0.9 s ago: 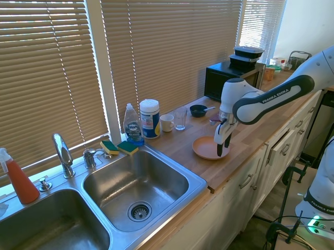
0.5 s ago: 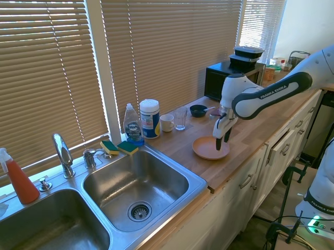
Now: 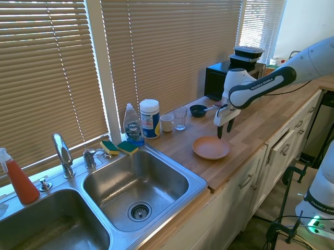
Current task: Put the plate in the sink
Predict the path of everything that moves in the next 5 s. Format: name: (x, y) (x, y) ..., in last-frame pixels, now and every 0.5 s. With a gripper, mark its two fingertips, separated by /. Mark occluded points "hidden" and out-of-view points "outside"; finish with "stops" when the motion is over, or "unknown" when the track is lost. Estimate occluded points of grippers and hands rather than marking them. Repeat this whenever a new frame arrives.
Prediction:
orange plate: (211, 148) (211, 148) (211, 148) (211, 148) (209, 149) (207, 151) (204, 150) (199, 149) (184, 145) (167, 159) (150, 180)
gripper: (228, 133)/(220, 138) (222, 138)/(216, 142) (220, 140)/(215, 144) (217, 142)/(212, 146) (214, 144)/(210, 146) (211, 144)/(208, 146) (209, 144)/(208, 144) (204, 141)/(204, 141) (190, 137)/(190, 137) (173, 144)/(173, 144) (149, 164)/(149, 164)

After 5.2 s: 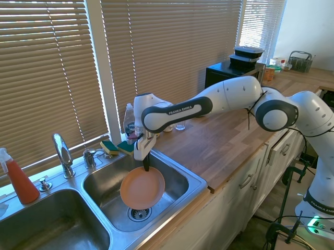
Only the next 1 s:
gripper: (148, 172)/(148, 172) (145, 181)/(145, 181) (144, 178)/(142, 181)

